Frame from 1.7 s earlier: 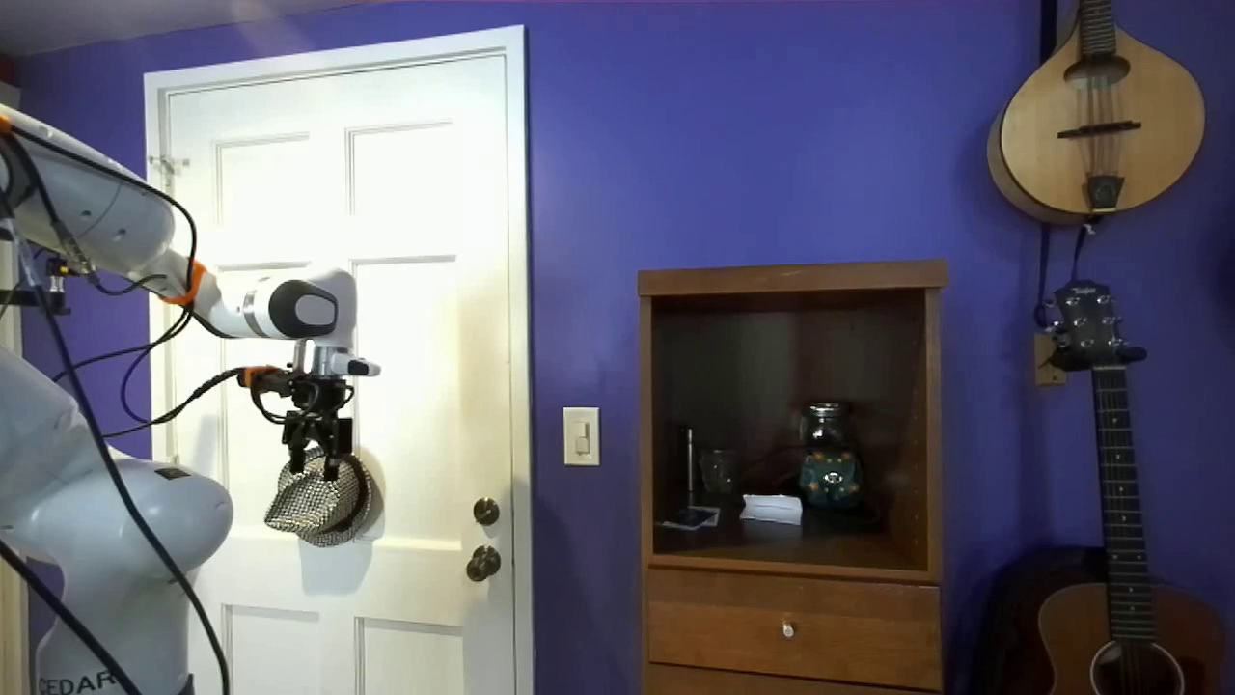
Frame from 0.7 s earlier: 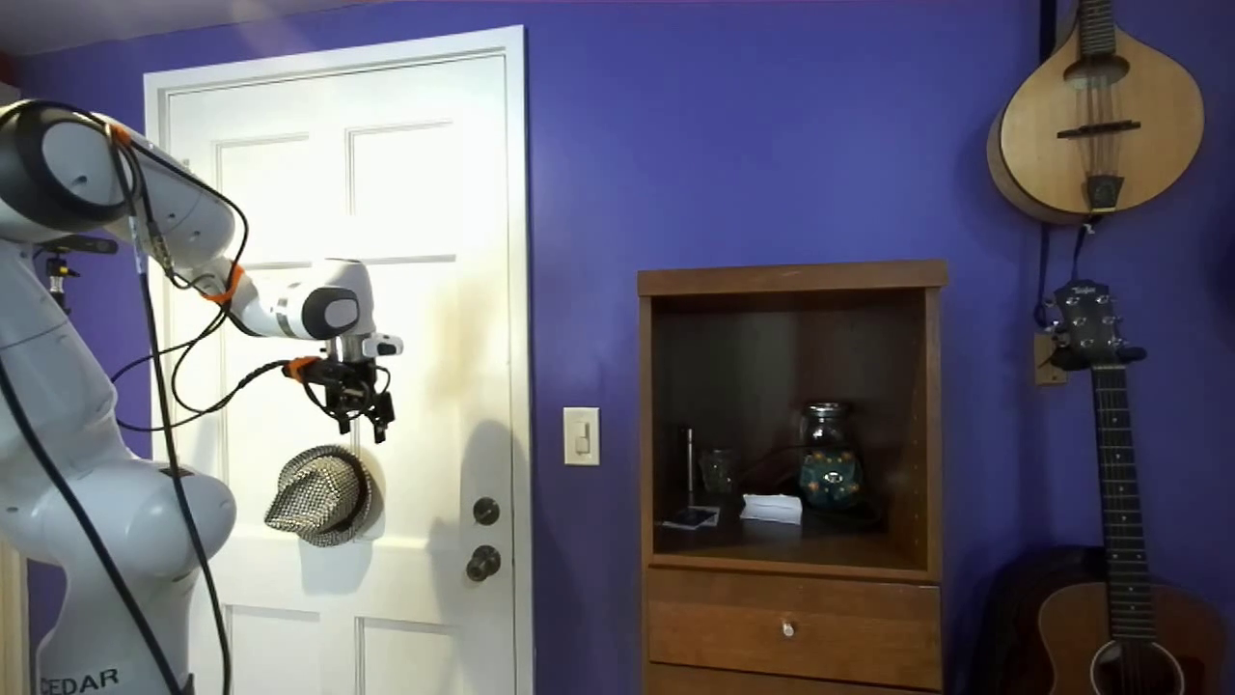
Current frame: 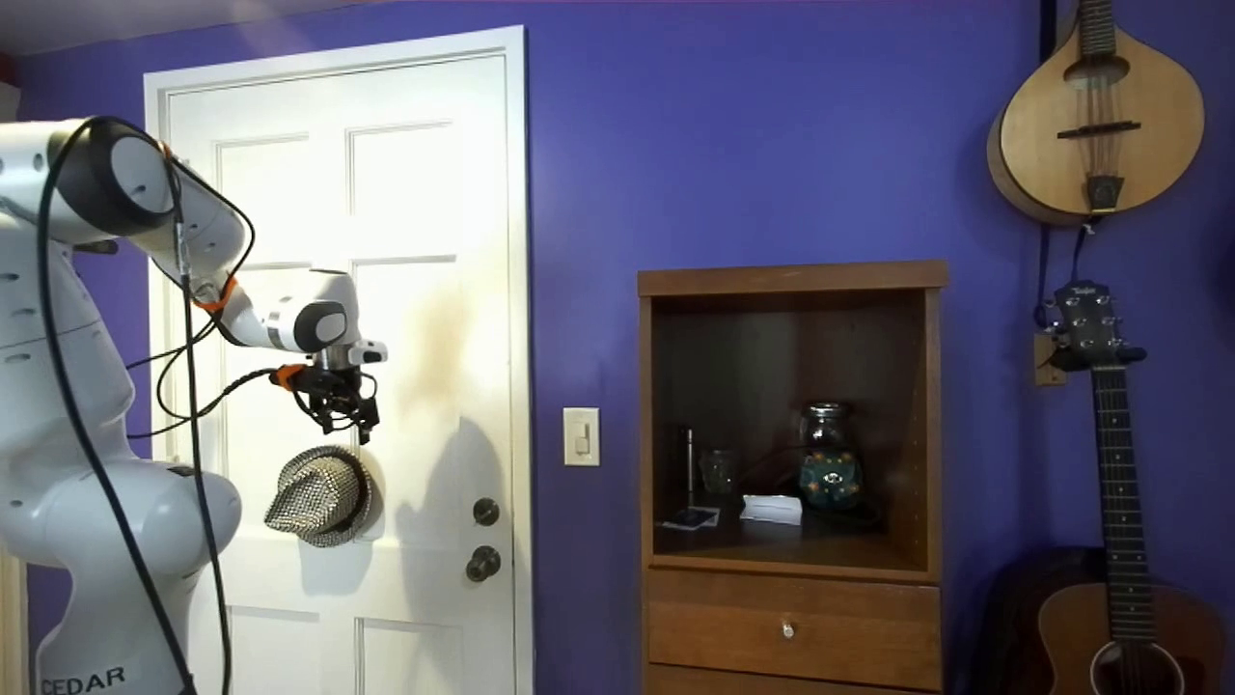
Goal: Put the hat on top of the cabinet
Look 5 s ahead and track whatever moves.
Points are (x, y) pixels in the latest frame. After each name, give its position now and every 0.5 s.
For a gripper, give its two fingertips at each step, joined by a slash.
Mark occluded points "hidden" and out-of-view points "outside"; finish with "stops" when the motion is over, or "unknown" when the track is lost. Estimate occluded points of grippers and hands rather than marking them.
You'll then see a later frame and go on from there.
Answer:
black and white checkered hat: (320, 496) (320, 496) (320, 496) (320, 496) (320, 496) (320, 497) (321, 498) (323, 491) (326, 477) (329, 466) (334, 460)
gripper: (364, 442)/(331, 433) (344, 452)/(312, 439) (334, 467)/(302, 453) (339, 473)/(304, 463) (342, 468)/(307, 458) (334, 474)/(312, 468) (327, 474)/(322, 473) (329, 462)/(326, 461) (329, 450)/(327, 449) (333, 436)/(331, 436) (337, 426)/(335, 425)

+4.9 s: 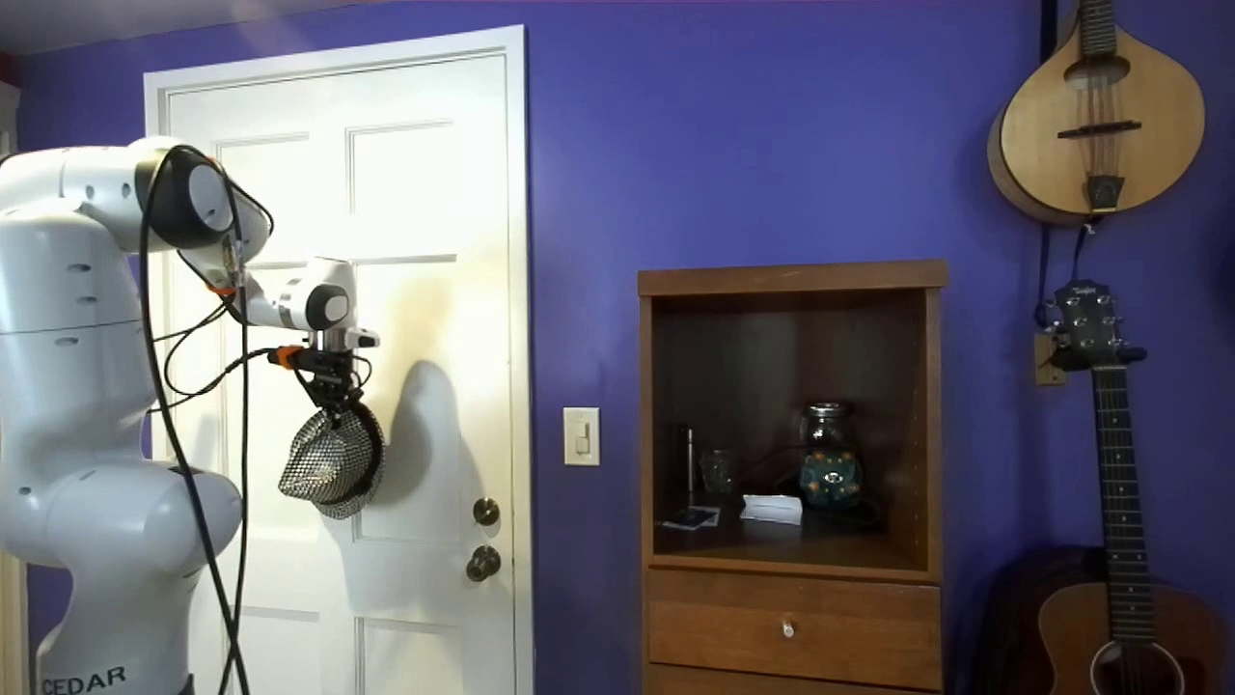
black and white checkered hat: (334, 459) (335, 461) (345, 463) (370, 465) (415, 454) (417, 454) (490, 423) (546, 372) (571, 333) (594, 295) (616, 263)
gripper: (337, 427)/(334, 427) (339, 425)/(336, 424) (338, 427)/(336, 427) (374, 430)/(373, 430) (413, 418)/(412, 417) (414, 417)/(413, 416) (479, 392)/(479, 390) (532, 341)/(531, 340) (533, 342)/(533, 340) (557, 310)/(557, 309) (605, 241)/(604, 239)

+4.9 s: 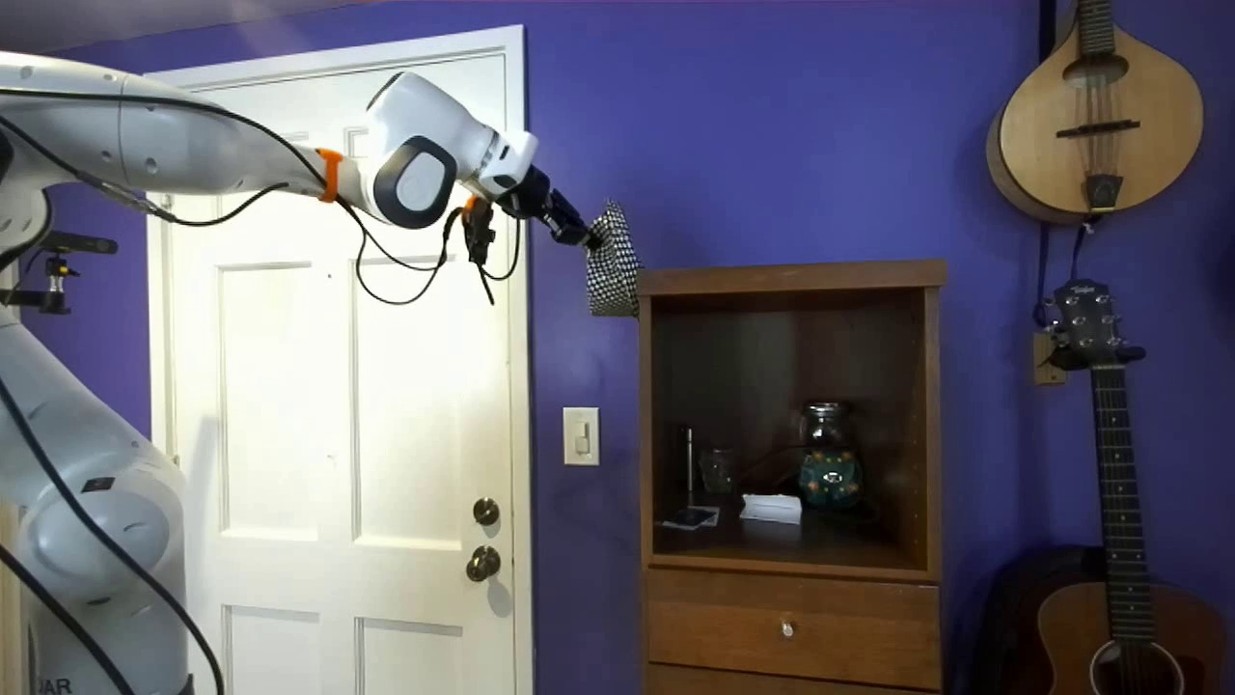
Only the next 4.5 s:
black and white checkered hat: (614, 263) (628, 263) (636, 261) (667, 239) (724, 232) stops
gripper: (599, 246)/(598, 244) (636, 236)/(636, 233) (637, 236)/(637, 234) (667, 224)/(667, 220) (702, 216)/(704, 203) (688, 222)/(695, 178) (657, 208)/(666, 157) (642, 205)/(649, 167) (599, 221)/(606, 201) (581, 229)/(579, 221)

